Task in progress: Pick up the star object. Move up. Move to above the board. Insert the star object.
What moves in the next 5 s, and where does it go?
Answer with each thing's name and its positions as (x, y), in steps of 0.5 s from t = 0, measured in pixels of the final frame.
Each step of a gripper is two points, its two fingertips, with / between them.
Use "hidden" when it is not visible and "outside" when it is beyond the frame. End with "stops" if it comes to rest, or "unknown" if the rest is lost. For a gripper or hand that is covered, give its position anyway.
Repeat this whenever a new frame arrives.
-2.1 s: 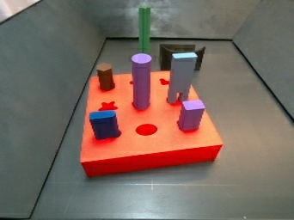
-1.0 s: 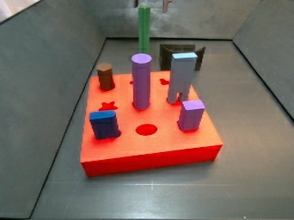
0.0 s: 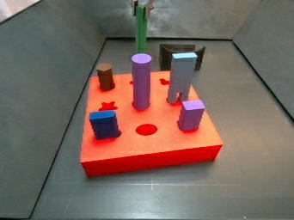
green star peg: (141, 31) (141, 30) (142, 22) (142, 5) (142, 0) (140, 0) (140, 0) (142, 0) (142, 0) (133, 0) (120, 1)
gripper: (148, 18)/(137, 16) (147, 18)/(136, 16) (150, 10)/(138, 8) outside outside outside outside outside outside outside outside

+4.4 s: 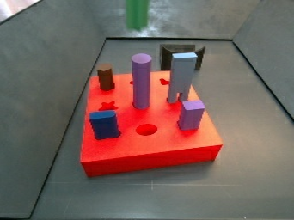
green star peg: (136, 0) (121, 0) (117, 6) (115, 20) (114, 42) (110, 53) (109, 60) (106, 66) (104, 72) (103, 80) (99, 87)
gripper: outside outside outside outside (122, 21)/(99, 16) (121, 33)/(99, 29) (120, 41)/(98, 36) (117, 49)/(97, 43) (113, 52)/(93, 46) (116, 68)/(96, 62) (107, 87)/(89, 80)

